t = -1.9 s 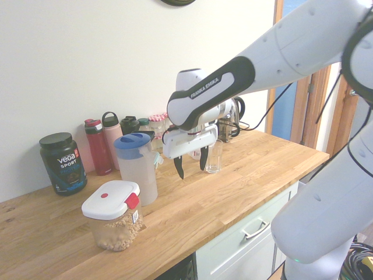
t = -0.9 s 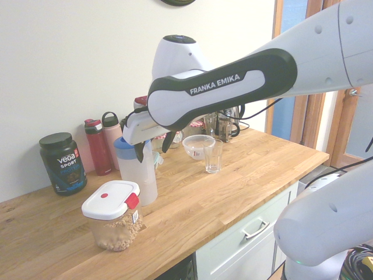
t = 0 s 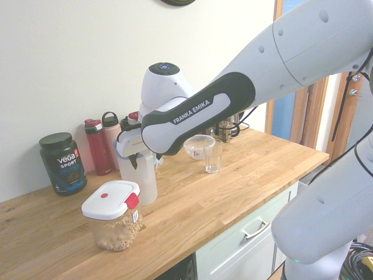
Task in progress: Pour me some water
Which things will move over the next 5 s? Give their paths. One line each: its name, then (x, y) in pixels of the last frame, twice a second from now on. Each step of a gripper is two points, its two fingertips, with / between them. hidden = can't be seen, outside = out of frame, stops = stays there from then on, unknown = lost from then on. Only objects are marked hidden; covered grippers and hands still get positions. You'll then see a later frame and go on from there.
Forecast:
translucent pitcher with blue lid: (138, 169) (138, 169) (138, 169) (144, 160) (161, 149) (196, 135) (215, 126) (230, 119) (244, 117) (245, 127) (244, 132)
robot gripper: (136, 169)/(158, 159) (140, 166)/(154, 160) (143, 165)/(151, 162) (152, 154)/(159, 151) (173, 139)/(178, 136) (211, 119)/(214, 117) (230, 109)/(233, 108) (245, 102)/(248, 100) (256, 100)/(259, 99) (251, 110)/(254, 108) (247, 117)/(249, 115)

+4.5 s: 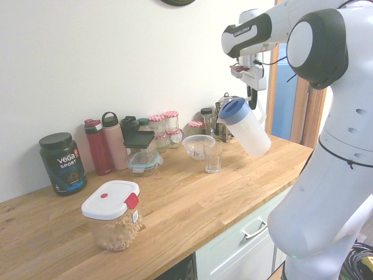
translucent pitcher with blue lid: (245, 127) (244, 132) (245, 134) (244, 133) (238, 124) (237, 110) (247, 103) (240, 114) (212, 125) (187, 140) (172, 150)
robot gripper: (252, 110)/(254, 108) (247, 116)/(249, 114) (246, 118)/(248, 117) (244, 117)/(247, 116) (242, 110)/(244, 108) (249, 95)/(250, 93) (263, 88)/(266, 87) (258, 102)/(262, 100) (230, 114)/(235, 112) (203, 130)/(208, 128) (187, 143)/(192, 140)

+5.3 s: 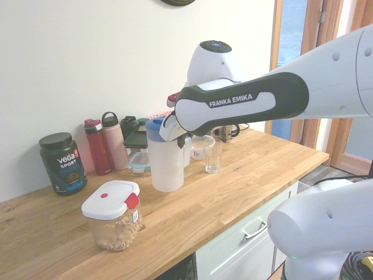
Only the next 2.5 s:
translucent pitcher with blue lid: (167, 154) (161, 160) (155, 165) (153, 167) stops
robot gripper: (181, 148)/(186, 145) (175, 155)/(179, 151) (168, 161)/(173, 158) (166, 162)/(174, 157) (165, 162)/(176, 156) (165, 162)/(177, 155)

